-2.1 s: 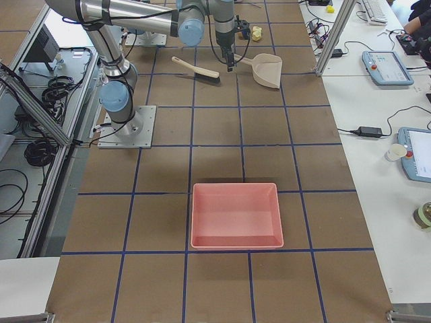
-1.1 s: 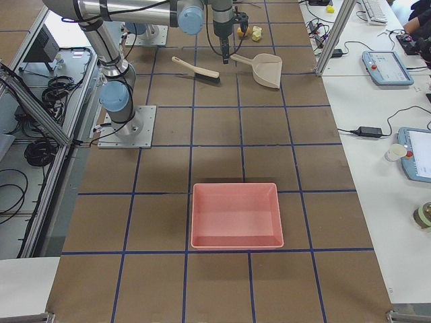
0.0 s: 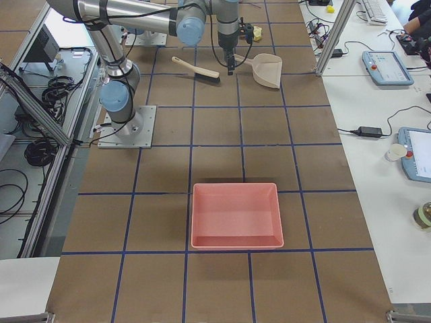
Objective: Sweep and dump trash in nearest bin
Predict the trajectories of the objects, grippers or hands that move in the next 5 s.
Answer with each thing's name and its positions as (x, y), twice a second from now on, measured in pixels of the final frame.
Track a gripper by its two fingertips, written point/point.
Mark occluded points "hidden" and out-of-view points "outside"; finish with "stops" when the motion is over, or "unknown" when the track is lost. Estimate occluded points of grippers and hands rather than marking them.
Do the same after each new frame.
beige dustpan: (265, 69) (265, 69) (265, 69) (265, 69) (265, 69) (266, 71) (268, 63) (268, 41) (266, 20) (259, 15) (251, 10)
robot's left gripper: outside (238, 8)/(237, 17) (241, 35)/(238, 43) (240, 51)/(236, 60) (239, 57)/(236, 65) (238, 61)/(236, 65) (242, 55)/(241, 58) (245, 29)/(244, 32) (241, 7)/(239, 10) outside outside
robot's right gripper: (227, 60)/(230, 74) (227, 61)/(230, 75) (227, 61)/(230, 75) (227, 61)/(230, 75) (227, 61)/(230, 75) (227, 61)/(230, 75) (226, 60)/(229, 74) (219, 59)/(220, 73) (213, 52)/(211, 64) (204, 49)/(200, 60) (197, 52)/(191, 62)

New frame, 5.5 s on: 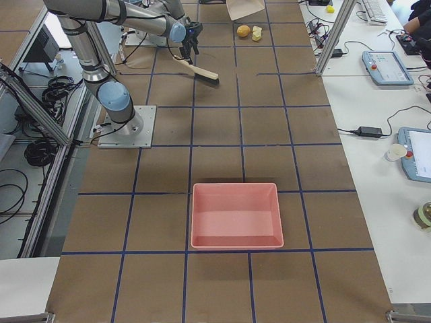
beige hand brush with black bristles: (201, 73) (201, 73) (201, 73) (201, 73) (202, 72) (202, 71) (203, 71) (207, 63) (212, 55) (224, 47) (236, 39)
beige dustpan: (244, 5) (246, 6) (246, 10) (245, 15) (245, 16) (246, 17) stops
robot's right gripper: (197, 55)/(191, 64) (197, 58)/(190, 67) (195, 60)/(188, 69) (190, 64)/(183, 72) (190, 61)/(183, 70) (190, 60)/(184, 68) (189, 63)/(186, 66) (188, 62)/(187, 65) (198, 49)/(197, 52) (208, 42)/(208, 44) (223, 33)/(223, 35)

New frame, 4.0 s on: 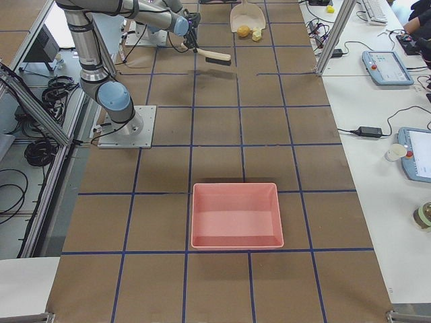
beige hand brush with black bristles: (211, 56) (224, 48) (236, 40) (246, 34) (254, 36) (252, 35) (248, 31) (242, 24) (236, 17) (237, 12) (246, 12)
round orange food piece: (243, 31) (243, 31) (243, 30) (243, 30) (243, 30) (243, 30) (242, 28) (240, 26) stops
small yellow chunk: (257, 36) hidden hidden hidden hidden hidden hidden hidden (247, 26) (250, 29) (252, 29)
robot's right gripper: (197, 50)/(196, 53) (207, 42)/(207, 45) (222, 34)/(223, 36) (233, 32)/(235, 34) (242, 34)/(243, 36) (240, 34)/(242, 36) (234, 29)/(235, 31) (227, 20)/(228, 23) (222, 14)/(223, 17) (221, 6)/(222, 9) (232, 7)/(233, 10)

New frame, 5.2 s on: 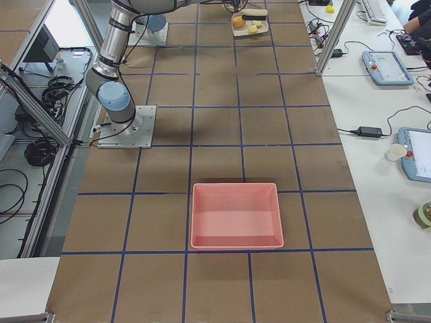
beige hand brush with black bristles: (251, 13) (252, 21) (254, 28) (254, 32) (248, 39) (238, 49) (225, 57) (212, 61) (205, 61) (207, 62) (208, 64)
beige dustpan: (249, 23) (253, 15) (256, 8) hidden hidden hidden hidden hidden hidden hidden hidden
round orange food piece: (238, 22) (242, 16) (246, 11) hidden hidden hidden hidden hidden hidden hidden hidden
pale yellow food scrap: (258, 24) (259, 16) (261, 8) hidden hidden hidden hidden hidden hidden hidden hidden
small yellow chunk: (253, 29) (256, 20) (259, 12) hidden hidden hidden hidden hidden hidden hidden hidden
robot's left gripper: (243, 5)/(238, 5) (242, 4)/(238, 4) outside/(238, 0) outside outside outside outside outside outside outside outside
robot's right gripper: (238, 12)/(238, 14) (241, 24)/(242, 26) (240, 26)/(241, 29) (241, 28)/(242, 31) (239, 35)/(240, 38) (229, 42)/(230, 45) (211, 50)/(211, 53) (193, 55)/(193, 58) (191, 55)/(192, 58) (194, 56)/(194, 59) (193, 60)/(194, 63)

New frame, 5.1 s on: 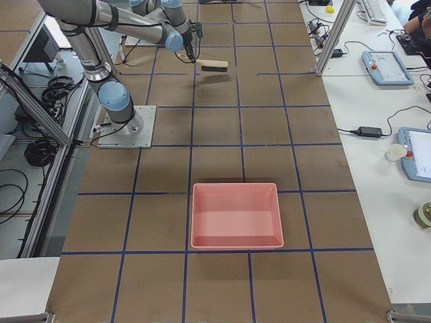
beige hand brush with black bristles: (208, 64) (207, 65) (205, 66) (204, 67) (204, 67) (204, 67) (204, 68) (203, 72) (202, 76) stops
beige dustpan: hidden hidden hidden hidden hidden hidden hidden hidden (270, 7) (271, 14) (272, 28)
robot's left gripper: outside outside outside outside outside outside outside outside outside outside/(249, 1) (252, 14)/(249, 16)
robot's right gripper: (193, 60)/(194, 63) (191, 62)/(191, 65) (190, 64)/(190, 67) (189, 64)/(190, 67) (190, 62)/(190, 65) (190, 62)/(191, 65) (190, 62)/(190, 65) (190, 61)/(190, 66) (195, 56)/(196, 63) (208, 52)/(210, 60) (220, 53)/(223, 62)

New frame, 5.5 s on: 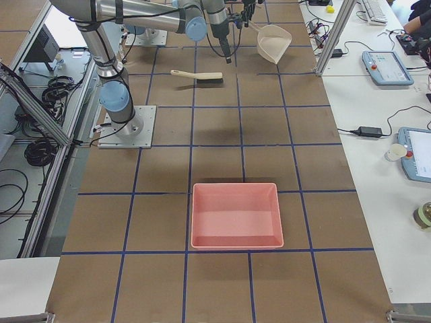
beige dustpan: (273, 42) (271, 53) (269, 64) (267, 70) stops
robot's left gripper: (247, 28)/(245, 31) (244, 42)/(243, 45) (244, 54)/(243, 57) (241, 58)/(240, 61) (240, 54)/(240, 61) (243, 36)/(243, 44) (235, 8)/(235, 15) outside outside stops
robot's right gripper: (227, 53)/(230, 62) (231, 51)/(234, 62) (234, 55)/(239, 65) (235, 56)/(240, 67) (236, 56)/(241, 68) (232, 55)/(236, 68) (226, 53)/(230, 66) stops

